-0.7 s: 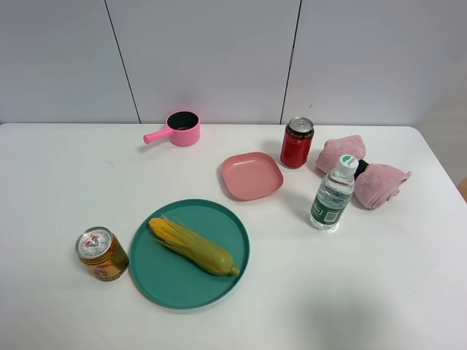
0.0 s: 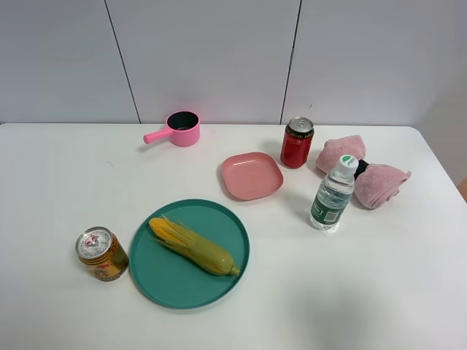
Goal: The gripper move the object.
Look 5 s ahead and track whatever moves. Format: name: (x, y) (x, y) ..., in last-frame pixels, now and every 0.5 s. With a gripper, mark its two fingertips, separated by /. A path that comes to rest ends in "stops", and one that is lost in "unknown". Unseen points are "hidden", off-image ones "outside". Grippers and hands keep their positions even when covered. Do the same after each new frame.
clear water bottle with green label: (333, 195) (333, 195) (333, 195) (333, 195) (333, 193) (335, 189) (333, 187) (319, 183) (298, 167) (266, 159) (213, 163)
black robot gripper: outside outside (412, 193)/(397, 167) (350, 205)/(340, 182) (338, 209)/(330, 188) (332, 206)/(327, 184) (323, 204)/(319, 184) (300, 208)/(299, 187) (281, 199)/(281, 175) (249, 192)/(250, 167) (194, 190)/(198, 166)

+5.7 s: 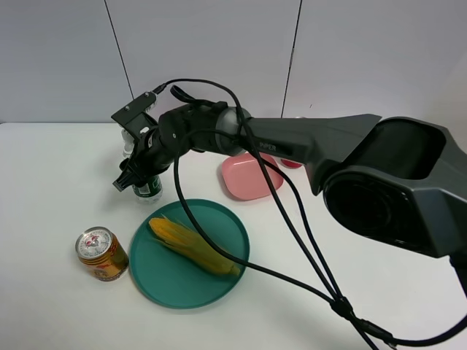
black robot gripper: (119, 187)/(127, 165) (118, 189)/(125, 166) (117, 187)/(119, 168) (123, 163)/(117, 142) (131, 138)/(115, 114) outside outside outside outside outside outside

